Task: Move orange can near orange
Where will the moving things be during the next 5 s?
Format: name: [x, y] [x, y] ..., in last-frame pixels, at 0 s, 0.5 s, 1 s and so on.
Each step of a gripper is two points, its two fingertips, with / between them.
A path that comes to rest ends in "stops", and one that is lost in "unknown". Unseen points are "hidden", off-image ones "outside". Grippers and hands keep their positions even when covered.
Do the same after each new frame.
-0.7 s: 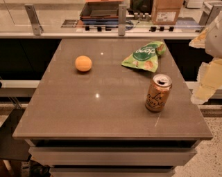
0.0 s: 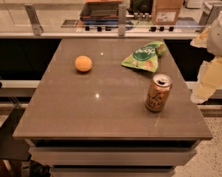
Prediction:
robot gripper: [193, 99]/[191, 43] [199, 104]/[209, 55] [202, 112]/[218, 65] [201, 121]/[220, 75] [195, 127]/[215, 80] [189, 127]/[210, 81] [181, 126]/[201, 79] [172, 123]/[190, 77] [161, 120]/[179, 76] [153, 114]/[172, 73] [147, 104]/[163, 75]

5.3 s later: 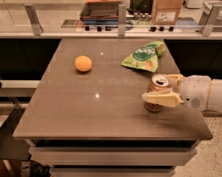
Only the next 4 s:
orange La Croix can: [157, 93] [147, 85] [136, 76] [127, 70] [120, 69] [113, 68] [107, 67] [103, 64] [100, 61]
robot gripper: [144, 97]/[155, 78] [133, 87]/[145, 70] [122, 77]/[134, 61] [113, 69]/[125, 55] [107, 67]/[118, 54] [101, 65]/[111, 53] [95, 65]/[105, 53] [91, 62]/[101, 51] [88, 59]/[99, 49]

